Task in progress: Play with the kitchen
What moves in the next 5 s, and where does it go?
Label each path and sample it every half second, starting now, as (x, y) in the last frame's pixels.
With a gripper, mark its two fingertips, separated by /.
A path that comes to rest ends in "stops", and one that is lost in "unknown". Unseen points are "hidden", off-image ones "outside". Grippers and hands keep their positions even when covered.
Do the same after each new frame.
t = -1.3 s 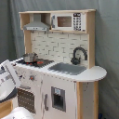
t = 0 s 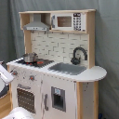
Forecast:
robot gripper: (3, 62)/(13, 71) (2, 64)/(12, 72) (3, 66)/(12, 73) (2, 67)/(11, 75) (2, 67)/(11, 77) (4, 67)/(12, 78) (8, 68)/(14, 79) (10, 69)/(15, 80) (12, 69)/(16, 80) (13, 69)/(17, 80) (13, 70)/(17, 78)

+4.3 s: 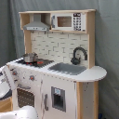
robot gripper: (13, 69)/(17, 80) (13, 70)/(17, 78) (14, 70)/(17, 77) (14, 71)/(16, 75) (13, 71)/(17, 75) (13, 71)/(17, 75) (13, 72)/(17, 74) (13, 72)/(17, 74) (12, 72)/(18, 75) (11, 73)/(19, 76) (10, 73)/(18, 77)

